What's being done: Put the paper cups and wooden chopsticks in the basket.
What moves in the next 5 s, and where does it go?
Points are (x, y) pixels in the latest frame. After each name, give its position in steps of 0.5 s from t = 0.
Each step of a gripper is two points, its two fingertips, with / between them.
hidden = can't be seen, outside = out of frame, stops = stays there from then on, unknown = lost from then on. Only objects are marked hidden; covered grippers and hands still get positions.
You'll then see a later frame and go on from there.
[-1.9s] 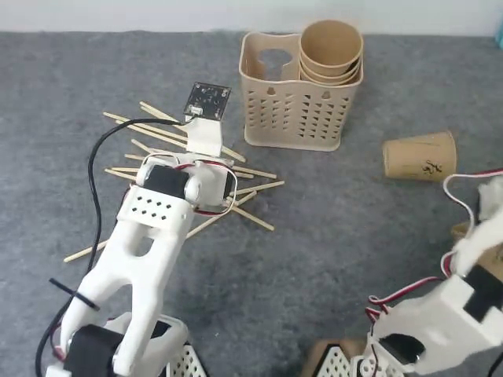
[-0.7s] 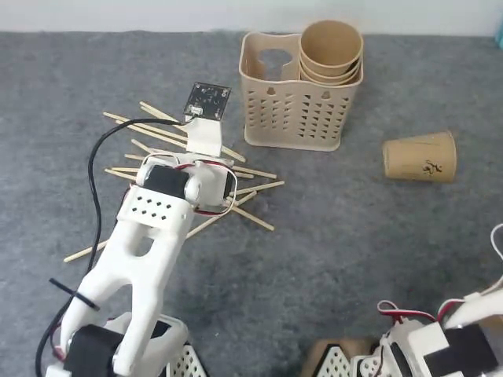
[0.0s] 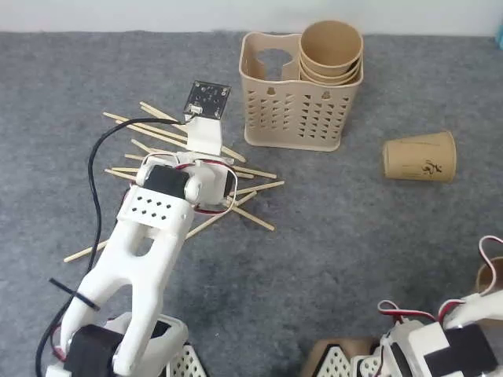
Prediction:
brown paper cup: (498, 288) (497, 243) (462, 125) (401, 30) (373, 19) (355, 28) (338, 36) (334, 38) (334, 36) stops
left gripper: (193, 181)/(211, 185) (184, 178)/(201, 179) (171, 173)/(188, 173) (168, 173)/(186, 173) (169, 174)/(186, 174) stops
right gripper: outside outside (476, 91)/(492, 93) (421, 27)/(434, 27) (397, 15)/(411, 13) (384, 21)/(401, 15) (372, 26)/(390, 17) (378, 59)/(400, 61) (360, 68)/(373, 68) (352, 42)/(364, 41) (345, 25)/(356, 24)

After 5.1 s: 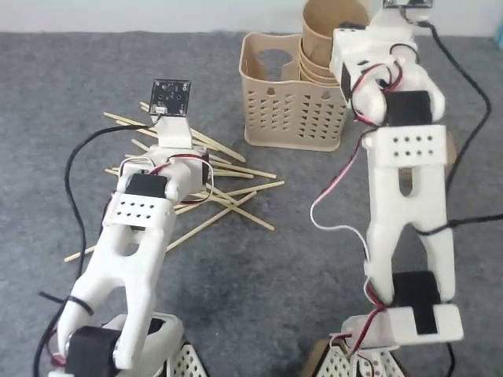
brown paper cup: (334, 33) (337, 43) (335, 43) (332, 41) (331, 43) (331, 48) (332, 57) stops
left gripper: (171, 176)/(189, 177) (171, 176)/(189, 177) (171, 176)/(189, 177) (171, 176)/(189, 177) (171, 176)/(189, 177) (171, 176)/(189, 177) (171, 176)/(189, 177) (171, 176)/(189, 177) (175, 177)/(196, 179) (179, 179)/(216, 181) (180, 182)/(214, 183)
right gripper: (343, 26)/(354, 25) (339, 38)/(350, 37) (327, 27)/(338, 26) (313, 17)/(324, 16) (307, 19)/(318, 18) (308, 10)/(319, 8) (308, 21)/(319, 19) (321, 16)/(332, 14) (390, 44)/(405, 42) (461, 138)/(475, 139) (466, 180)/(481, 183)

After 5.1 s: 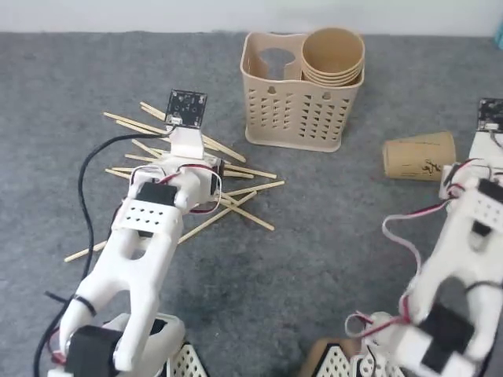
brown paper cup: (420, 158) (420, 158) (420, 158) (420, 158) (418, 155) (422, 156) (470, 178) (452, 220) (450, 224) stops
left gripper: (180, 182)/(212, 184) (180, 182)/(203, 184) stops
right gripper: (464, 185)/(479, 188) (477, 183)/(496, 192) (472, 164)/(496, 174) (447, 154)/(472, 161) (439, 152)/(461, 157) (443, 147)/(458, 150) (472, 126)/(486, 130) (476, 144)/(493, 146) (461, 216)/(485, 208) (446, 263)/(494, 245) (445, 256)/(498, 236)

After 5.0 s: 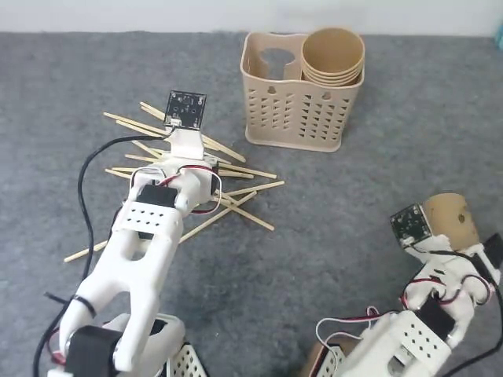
brown paper cup: (450, 226) (442, 225) (447, 201) (453, 167) (428, 83) (375, 25) (363, 31) (350, 37) (341, 41) (346, 40) (345, 40)
right gripper: (445, 256)/(498, 236) (452, 245)/(470, 236) (464, 208)/(478, 206) (475, 163)/(486, 166) (455, 80)/(468, 81) (406, 20)/(420, 17) (391, 26)/(404, 24) (375, 32)/(388, 31) (368, 37)/(381, 36) (395, 39)/(406, 35) (380, 106)/(393, 104)

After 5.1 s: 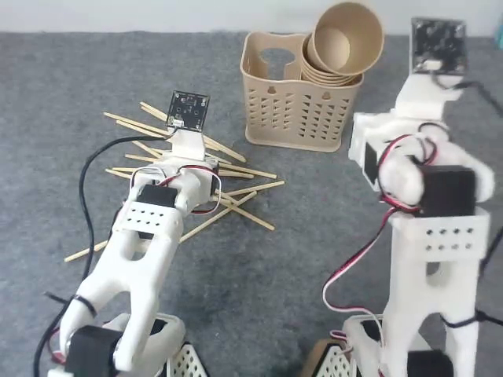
brown paper cup: (345, 40) (345, 40) (340, 28) (333, 50) stops
wooden chopstick: (221, 196) (221, 196) (221, 196) (221, 196) (221, 196) (221, 196) (217, 200) (196, 219) (182, 232) (179, 237) (177, 240)
wooden chopstick: (185, 172) (185, 172) (185, 172) (185, 172) (185, 172) (185, 172) (183, 173) (175, 181) (166, 186) (159, 187) (158, 188)
wooden chopstick: (167, 187) (167, 187) (167, 187) (167, 187) (167, 187) (167, 187) (166, 189) (157, 201) (150, 210) (146, 213) (145, 214)
wooden chopstick: (215, 163) (215, 163) (215, 163) (215, 163) (215, 163) (215, 163) (214, 163) (211, 161) (207, 159) (203, 158) (203, 158)
left gripper: (180, 182)/(201, 185) (180, 182)/(201, 185) (180, 182)/(201, 185) (171, 180)/(191, 182) (147, 177)/(166, 176) (132, 182)/(150, 176) (149, 182)/(166, 174) (148, 176)/(164, 168) (146, 170)/(161, 162) (138, 157)/(155, 148) (135, 141)/(154, 131)
right gripper: (377, 119)/(390, 118) (354, 87)/(365, 85) (352, 49)/(362, 45) (334, 84)/(345, 79) (300, 163)/(311, 158) (302, 230)/(313, 223) stops

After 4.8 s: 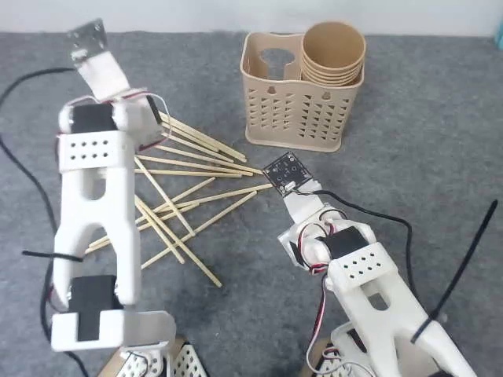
wooden chopstick: (158, 188) (158, 188) (158, 188) (158, 188) (158, 188) (158, 188) (158, 188) (157, 193) (156, 202) stops
wooden chopstick: (193, 131) (193, 131) (193, 131) (192, 132) (190, 133) (190, 133) (190, 133) (191, 144) stops
wooden chopstick: (193, 134) (193, 134) (193, 134) (191, 137) (190, 139) (190, 139) (190, 139) (194, 157) stops
wooden chopstick: (161, 131) (161, 131) (161, 131) (160, 133) (159, 134) (159, 134) (159, 134) (156, 153) (144, 173) stops
wooden chopstick: (177, 140) (177, 140) (177, 140) (174, 142) (172, 144) (172, 144) (172, 144) (168, 159) (158, 177) (152, 174) (152, 172)
wooden chopstick: (203, 158) (203, 158) (203, 158) (203, 159) (204, 161) (204, 161) (204, 161) (208, 171) (206, 182) stops
wooden chopstick: (189, 166) (189, 166) (189, 166) (189, 166) (189, 166) (189, 166) (189, 166) (188, 171) (182, 183) stops
wooden chopstick: (177, 173) (177, 173) (177, 173) (177, 173) (177, 173) (177, 173) (177, 173) (176, 177) (174, 186) stops
left gripper: (130, 143)/(149, 133) (144, 139)/(162, 127) (151, 137)/(169, 123) (149, 131)/(164, 120) (148, 126)/(159, 117) (148, 132)/(168, 115) (153, 141)/(166, 129) (154, 159)/(164, 151) (141, 178)/(152, 170) (133, 156)/(144, 148) (151, 150)/(162, 142)

